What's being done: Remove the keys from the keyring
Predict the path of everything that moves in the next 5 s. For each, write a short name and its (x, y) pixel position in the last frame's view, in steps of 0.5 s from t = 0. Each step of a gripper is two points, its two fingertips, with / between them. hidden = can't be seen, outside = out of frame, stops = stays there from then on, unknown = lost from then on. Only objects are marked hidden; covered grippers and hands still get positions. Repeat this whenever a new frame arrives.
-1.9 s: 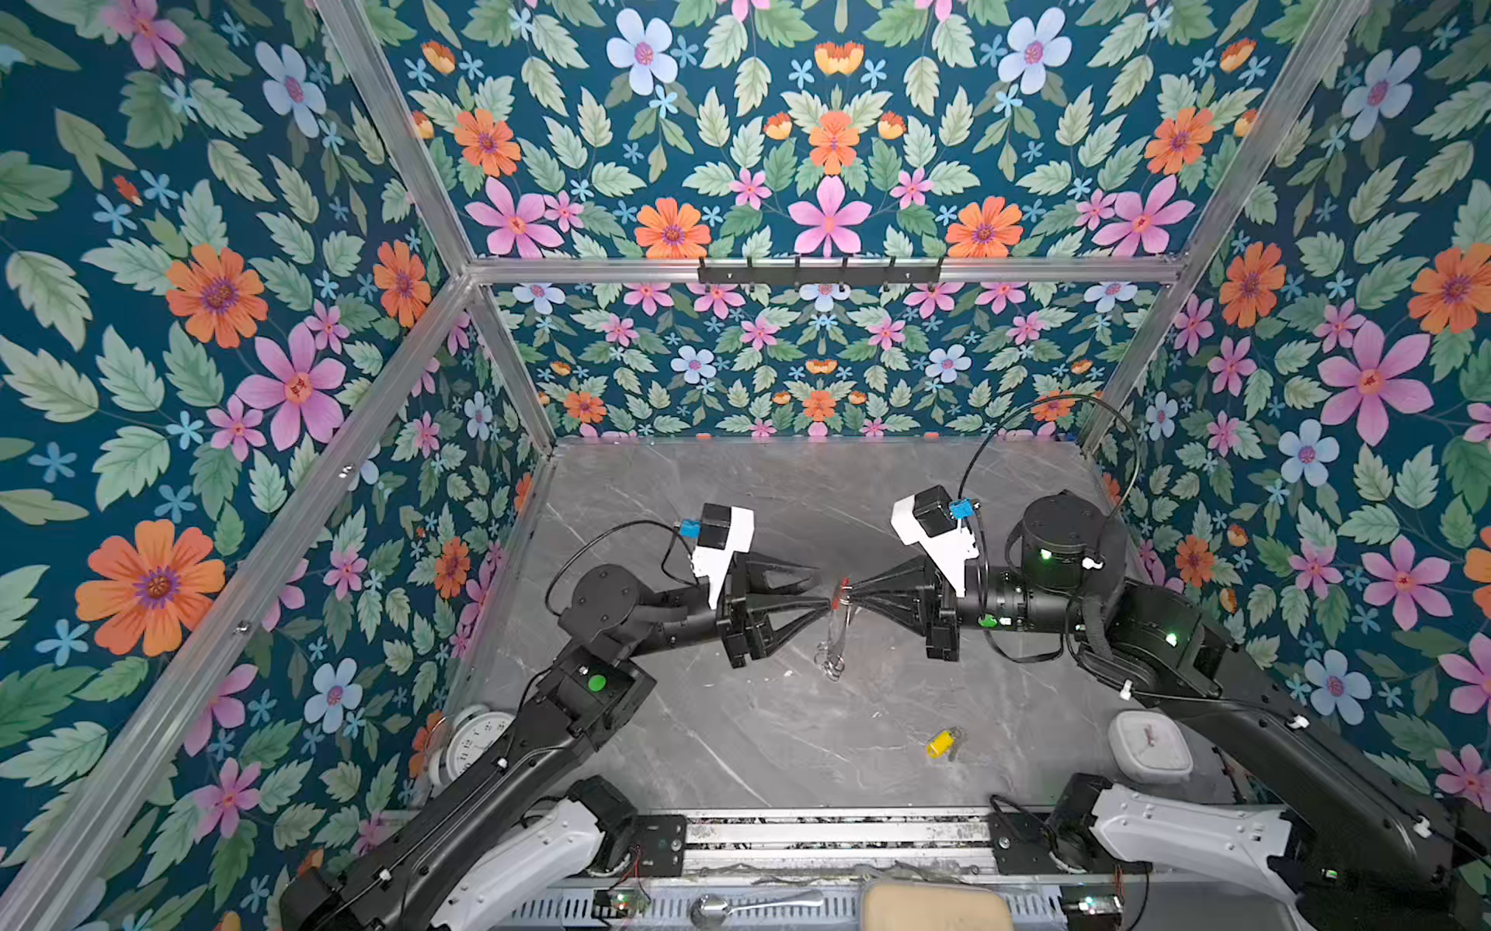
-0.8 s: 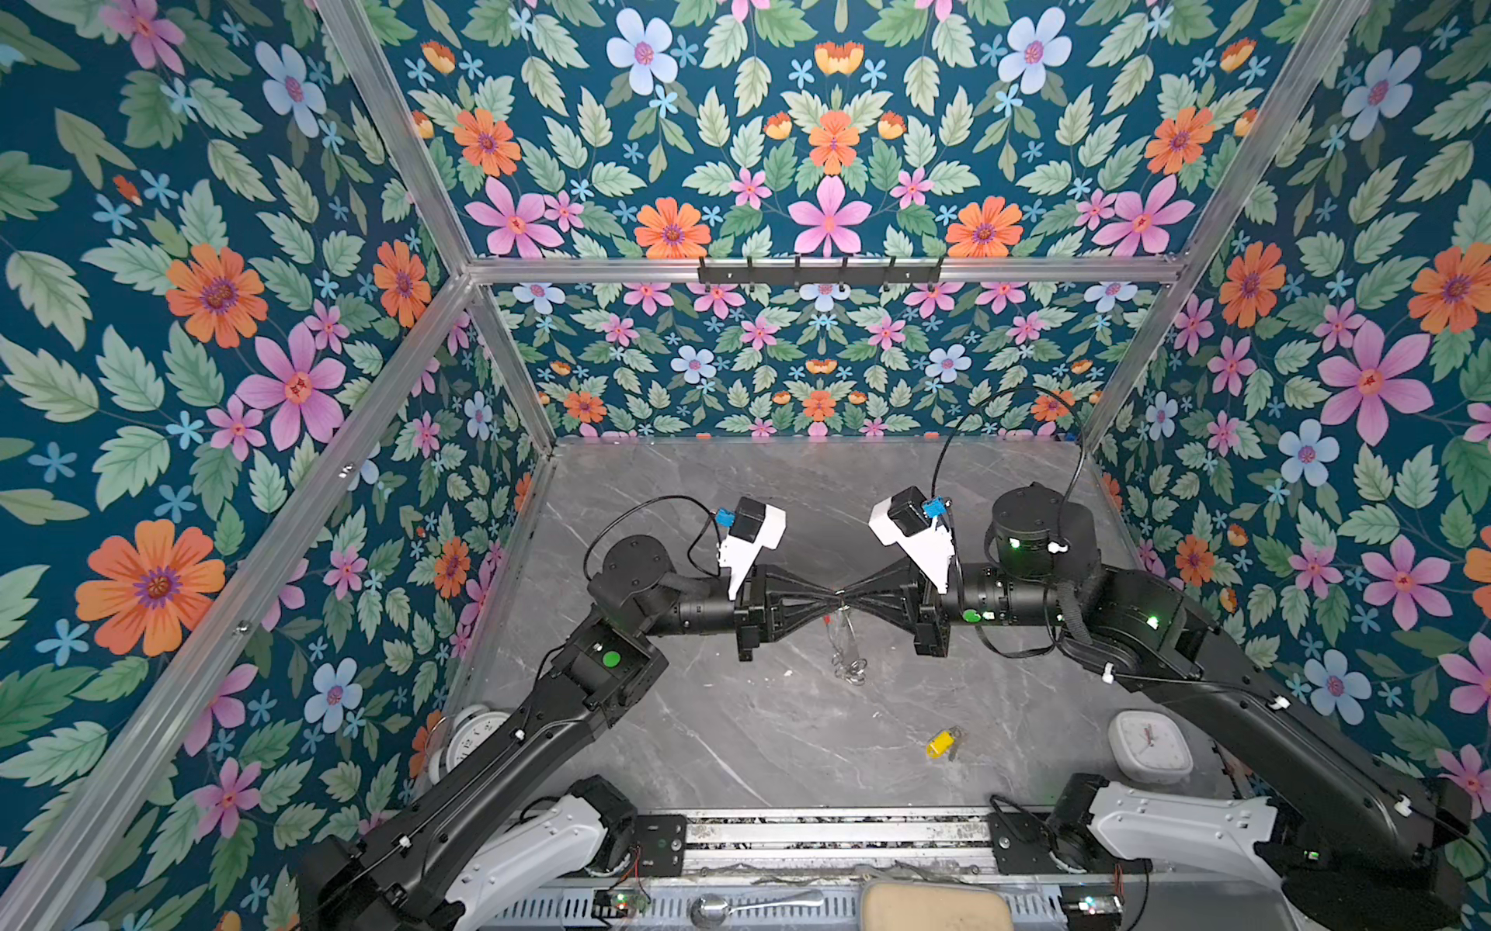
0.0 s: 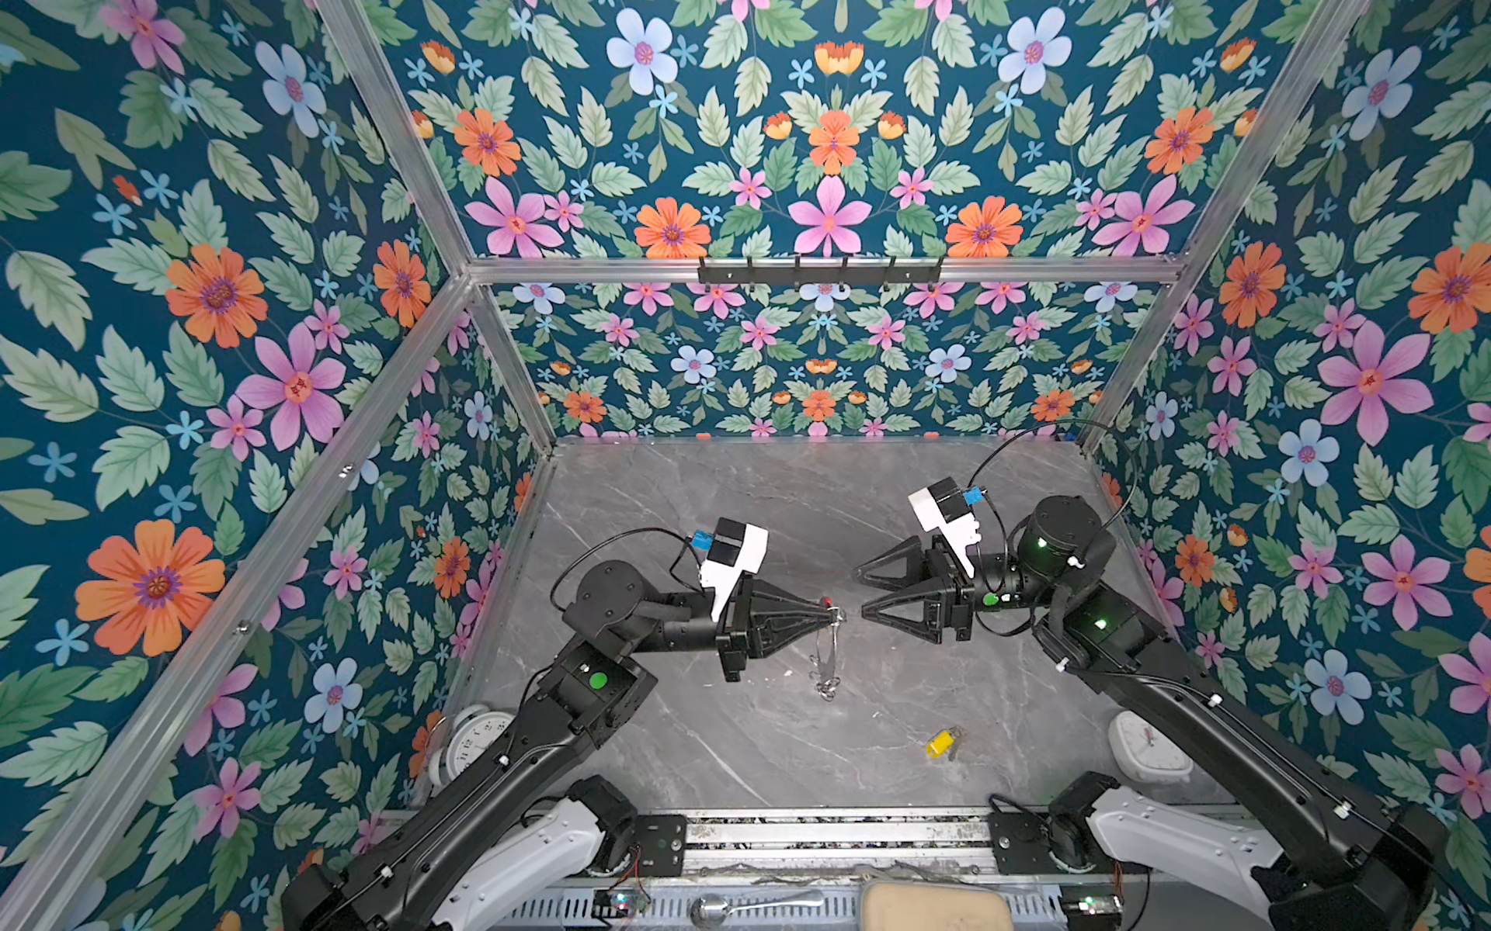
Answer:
robot's left gripper: (832, 617)/(832, 617) (830, 610)/(830, 610) (826, 604)/(826, 604) (825, 600)/(825, 600) (818, 600)/(818, 600) (815, 597)/(815, 597) (815, 593)/(815, 593) (827, 574)/(831, 603) (847, 600)/(847, 620) stops
robot's right gripper: (863, 608)/(855, 576) (849, 627)/(841, 610) (840, 616)/(840, 614) (826, 616)/(825, 615) (862, 603)/(864, 570) (825, 599)/(824, 576) (825, 592)/(825, 590) (854, 598)/(854, 596) (857, 602)/(858, 600) (852, 600)/(852, 599) (871, 596)/(883, 564)

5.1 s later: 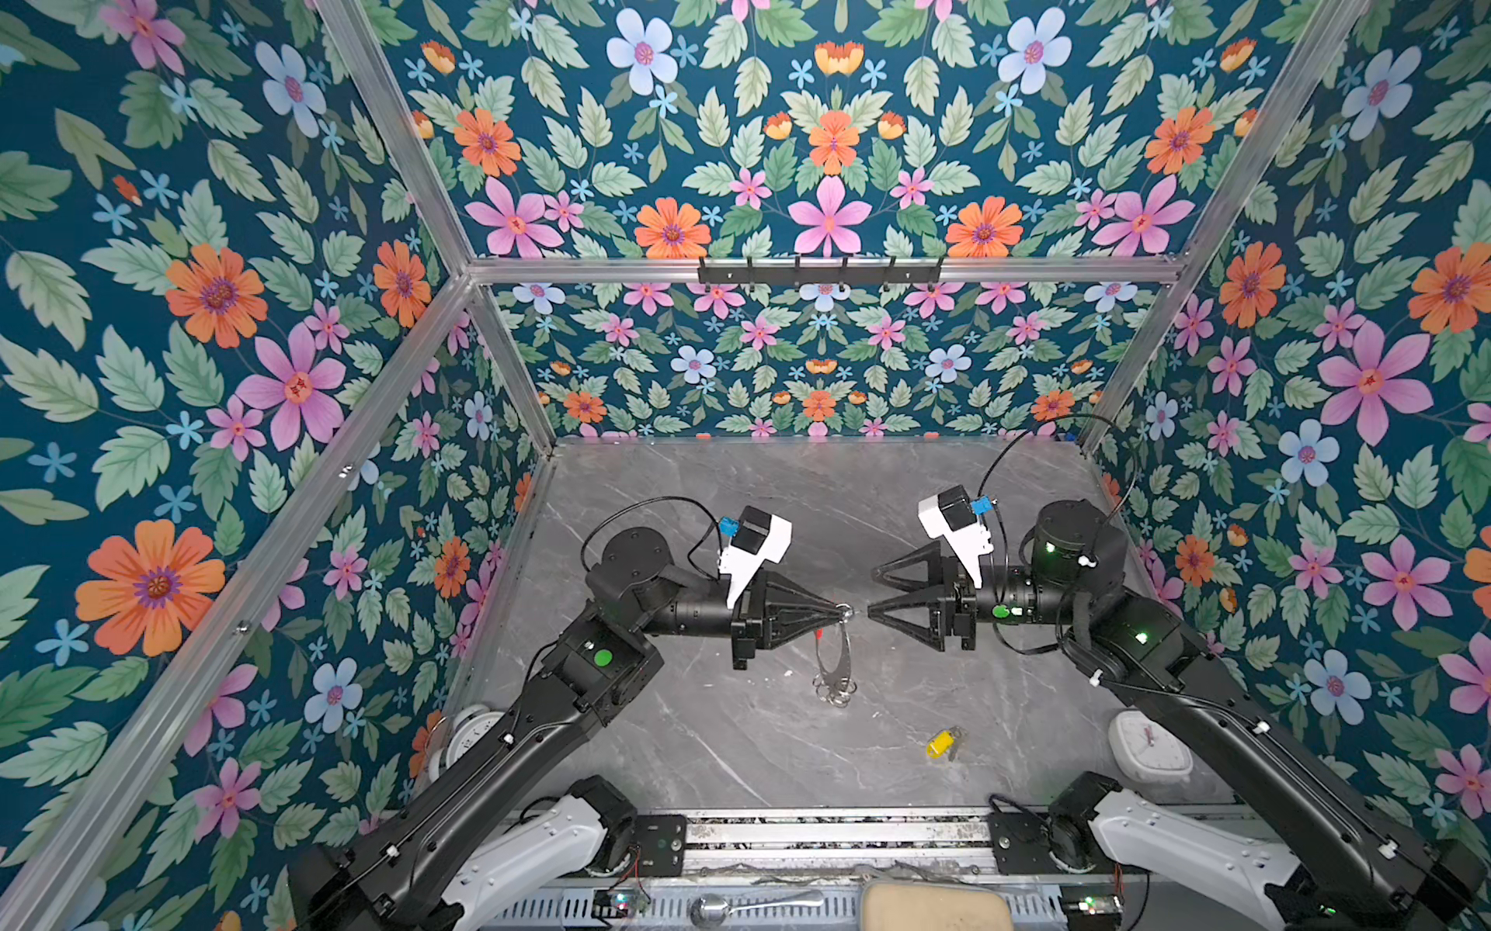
key with pale green cap: (846, 626) (846, 624) (846, 631) (838, 624) (829, 617) (822, 612) (818, 612) (820, 613) (838, 619) (849, 623) (855, 620)
robot's left gripper: (842, 615)/(842, 615) (839, 614)/(839, 614) (837, 609)/(837, 609) (828, 601)/(828, 601) (822, 599)/(822, 599) (818, 599)/(818, 599) (815, 595)/(815, 595) (815, 593)/(815, 593) (825, 579)/(827, 606) (844, 598)/(844, 611) (850, 602)/(849, 608)
robot's right gripper: (870, 609)/(873, 576) (857, 635)/(848, 604) (844, 621)/(844, 618) (825, 625)/(825, 623) (835, 628)/(834, 605) (848, 603)/(849, 570) (822, 601)/(821, 585) (820, 589)/(820, 587) (848, 598)/(848, 596) stops

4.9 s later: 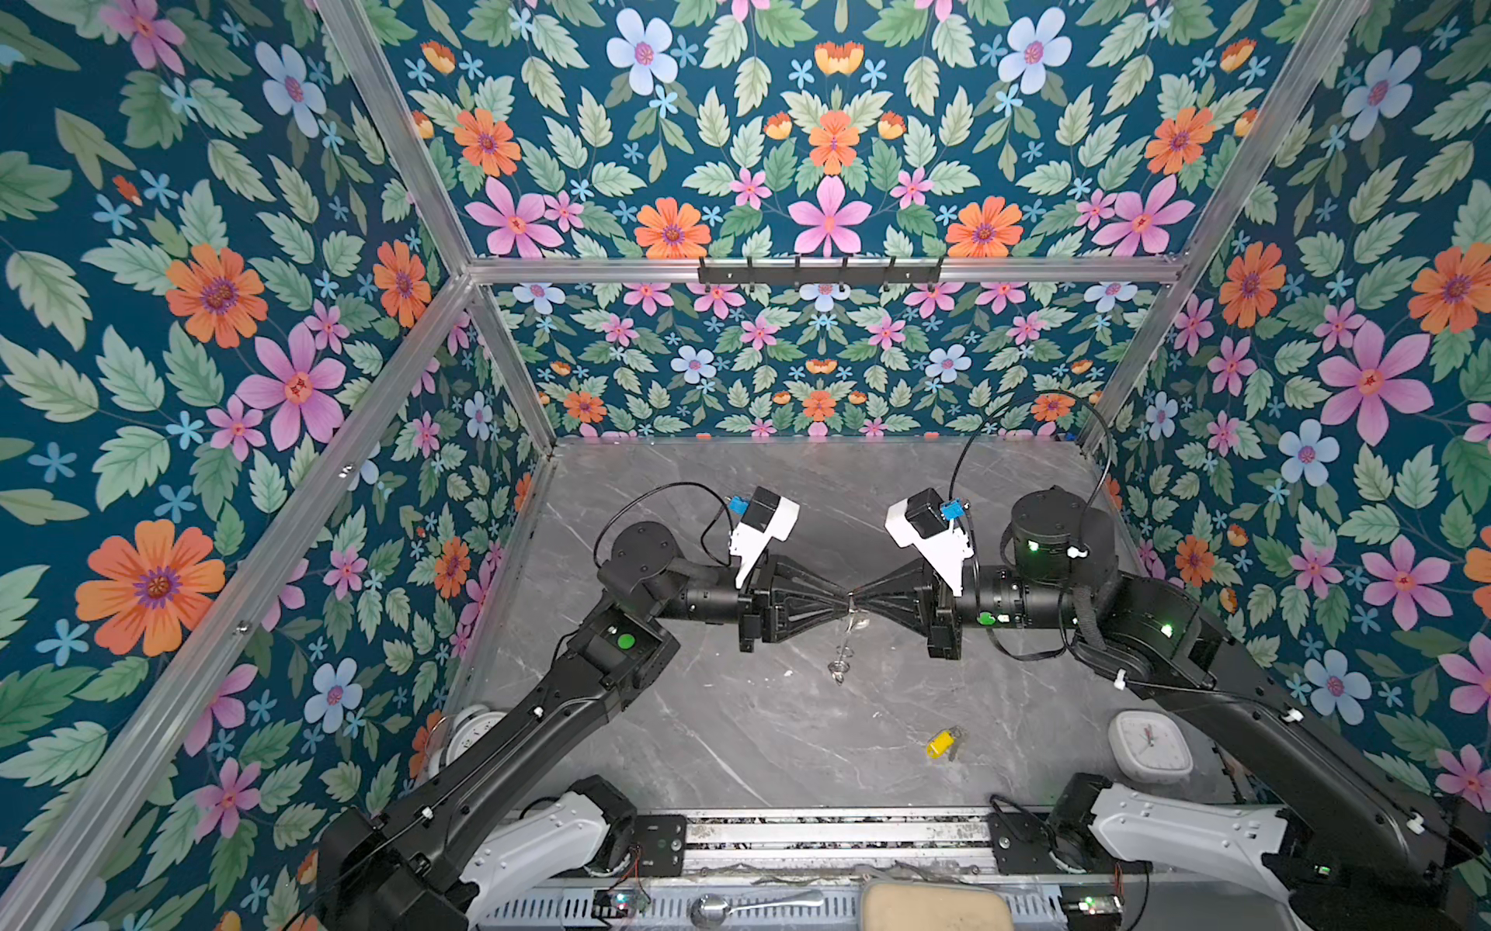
large metal keyring with red grip: (843, 633) (841, 635) (834, 637) (832, 641) (812, 642) (800, 637) (815, 629) (821, 626) (817, 624) (814, 627) (830, 633)
key with pale green cap: (855, 619) (853, 621) (845, 621) (840, 621) (828, 623) (818, 625) (817, 619) (816, 612) (815, 610) (817, 610) (833, 614)
robot's left gripper: (850, 601)/(848, 611) (851, 605)/(851, 606) (836, 611)/(836, 612) (832, 605)/(832, 606) (825, 600)/(825, 601) (819, 597)/(819, 598) (812, 597)/(812, 598) (813, 593)/(813, 594) (810, 590)/(810, 591) (810, 587)/(810, 588) (826, 569)/(829, 595)
robot's right gripper: (855, 598)/(855, 597) (853, 601)/(853, 599) (856, 628)/(861, 590) (844, 636)/(843, 617) (836, 622)/(835, 619) (815, 629)/(815, 627) (830, 644)/(829, 621) (834, 602)/(839, 571) (823, 593)/(823, 581) (824, 591)/(824, 590) (846, 600)/(846, 598)

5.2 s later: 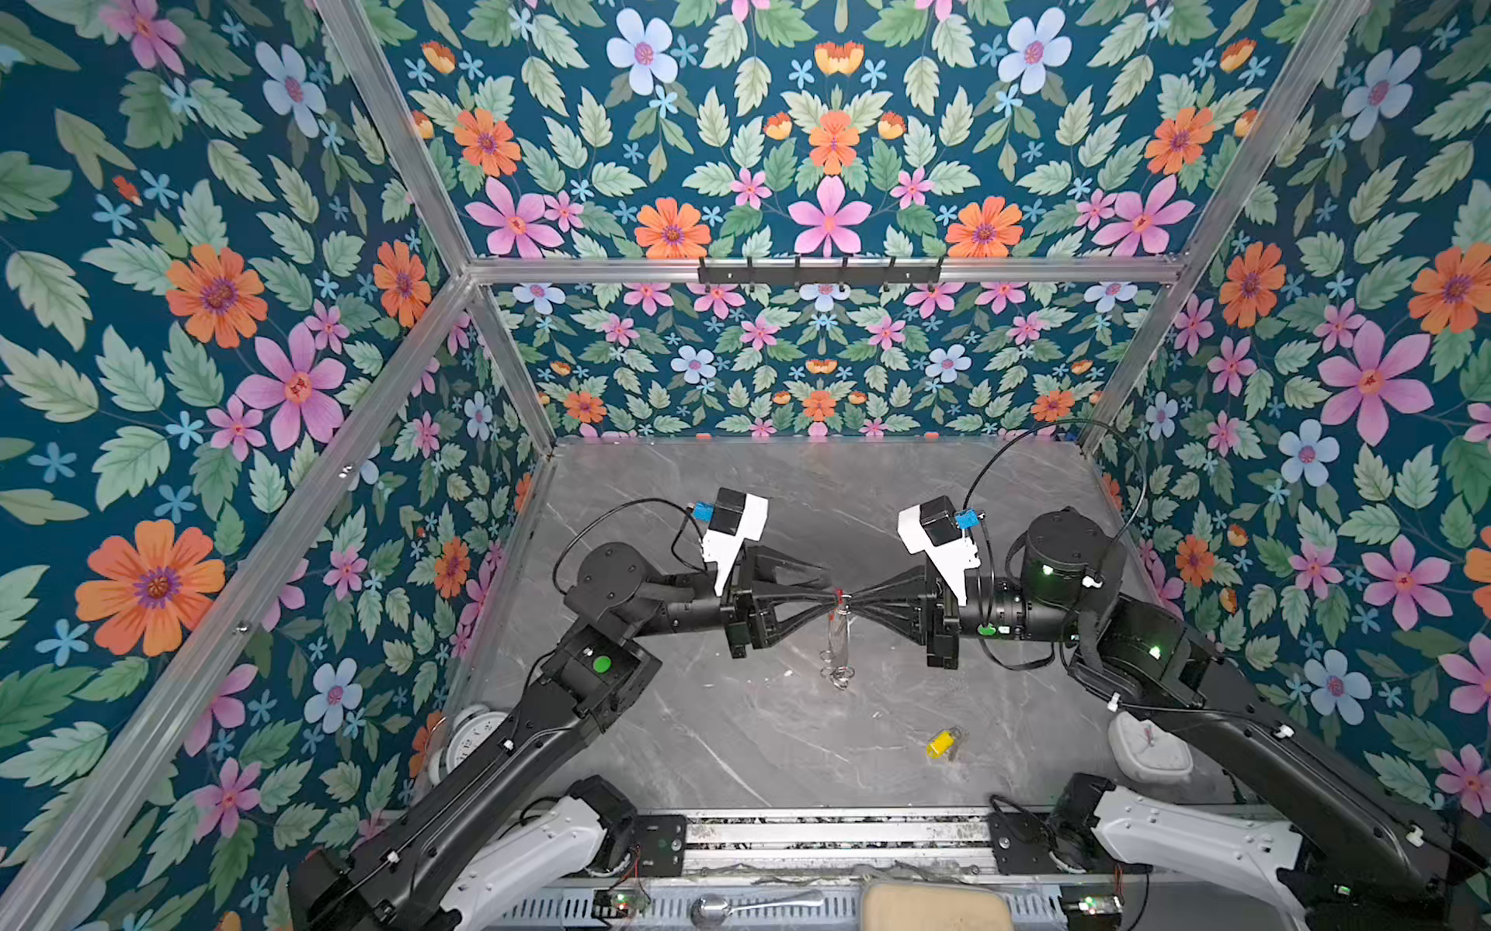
large metal keyring with red grip: (839, 635) (846, 631) (847, 633) (840, 632) (834, 636) (834, 639) (833, 633) (820, 634) (791, 637) (784, 632) (777, 610)
key with pale green cap: (841, 617) (846, 617) (845, 617) (843, 617) (842, 619) (837, 620) (829, 624) (814, 626) (798, 623) (791, 622) (848, 607)
robot's left gripper: (836, 579)/(837, 600) (847, 597)/(847, 607) (851, 598)/(851, 601) (843, 604)/(843, 604) (840, 602)/(840, 602) (840, 598)/(840, 598) (839, 592)/(839, 592) (828, 594)/(828, 594) (810, 592)/(810, 593) (793, 596)/(793, 596) (785, 580)/(785, 580)
robot's right gripper: (850, 604)/(850, 603) (852, 601)/(852, 600) (853, 596)/(853, 595) (853, 609)/(860, 581) (858, 636)/(856, 602) (847, 627)/(844, 604) (838, 626)/(836, 616) (818, 624)/(818, 622) (800, 617)/(800, 616) (788, 610)/(788, 608) (859, 593)/(859, 591)

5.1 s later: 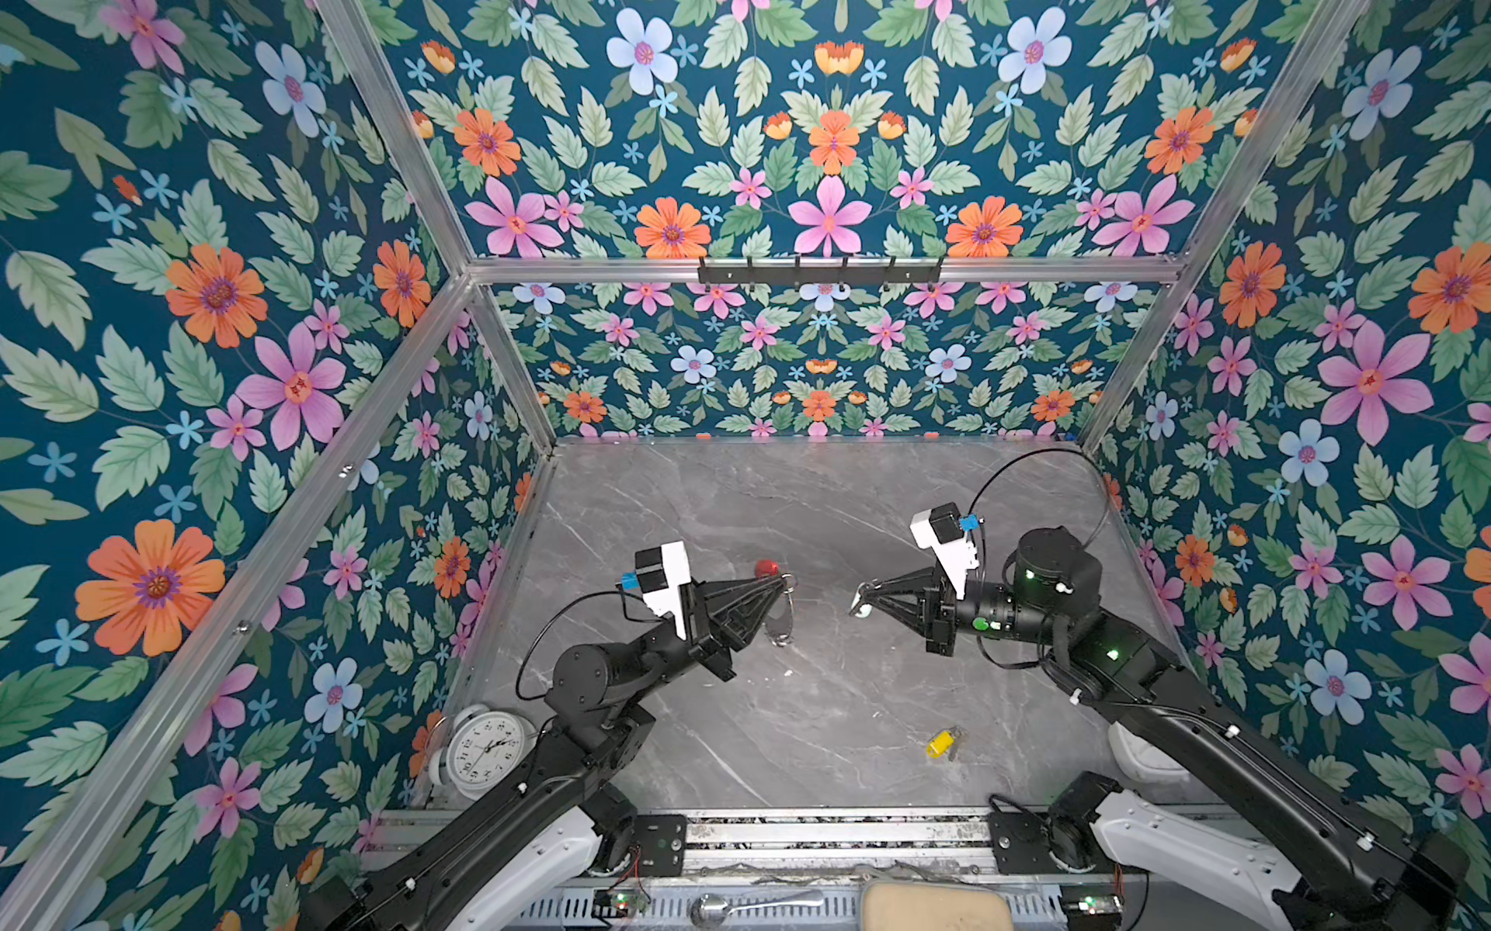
large metal keyring with red grip: (776, 605) (792, 624) (794, 630) (787, 628) (786, 618) (787, 607) (778, 615) (774, 640) (774, 667) stops
key with pale green cap: (862, 603) (864, 659) stops
robot's left gripper: (782, 580)/(782, 580) (781, 583)/(781, 583) (781, 588)/(781, 588) (780, 589)/(780, 589) (782, 579)/(782, 579) (785, 569)/(785, 569) (783, 576)/(783, 577) (749, 566)/(781, 592) (726, 566)/(767, 594) (724, 571)/(766, 596) (691, 554)/(746, 554)
robot's right gripper: (866, 595)/(866, 594) (867, 649)/(867, 648) (871, 661)/(873, 661) (864, 646)/(889, 645) (863, 591)/(886, 578) (799, 614)/(818, 580) (788, 614)/(795, 604) (796, 624)/(796, 623) (781, 648)/(782, 647) (782, 643)/(812, 630) (834, 593)/(878, 575)

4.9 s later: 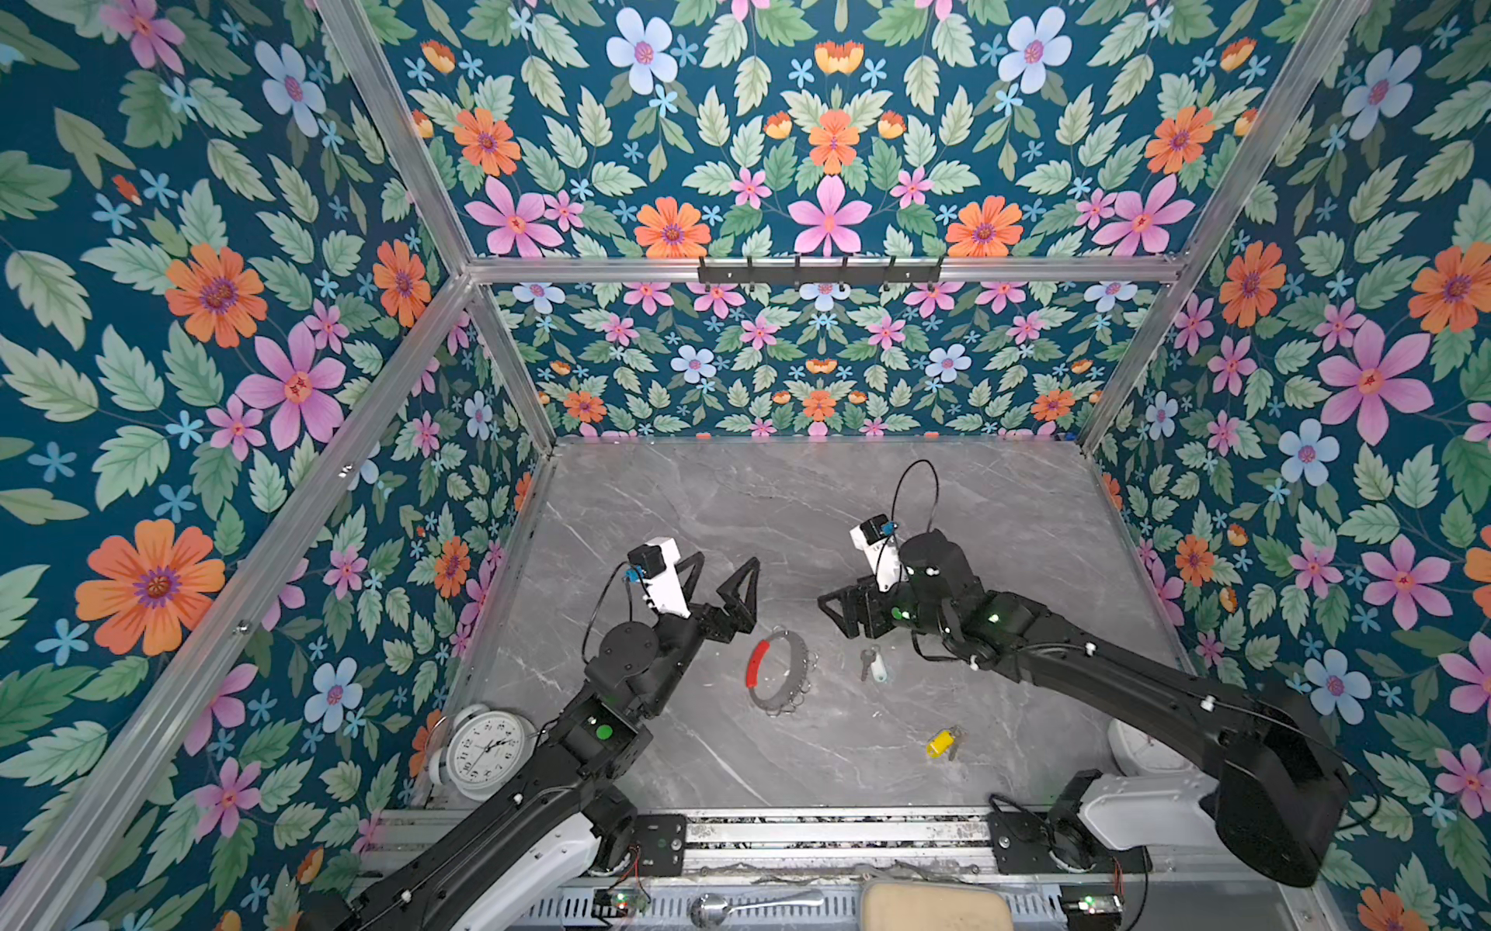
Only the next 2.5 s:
robot's left gripper: (703, 556)/(755, 561) (604, 555)/(661, 536) (570, 587)/(627, 569) (575, 567)/(632, 554) stops
robot's right gripper: (822, 602)/(860, 584) (879, 567)/(936, 557) (932, 550)/(991, 550) (998, 550)/(1059, 559) (1008, 580)/(1064, 592) (1002, 569)/(1057, 579)

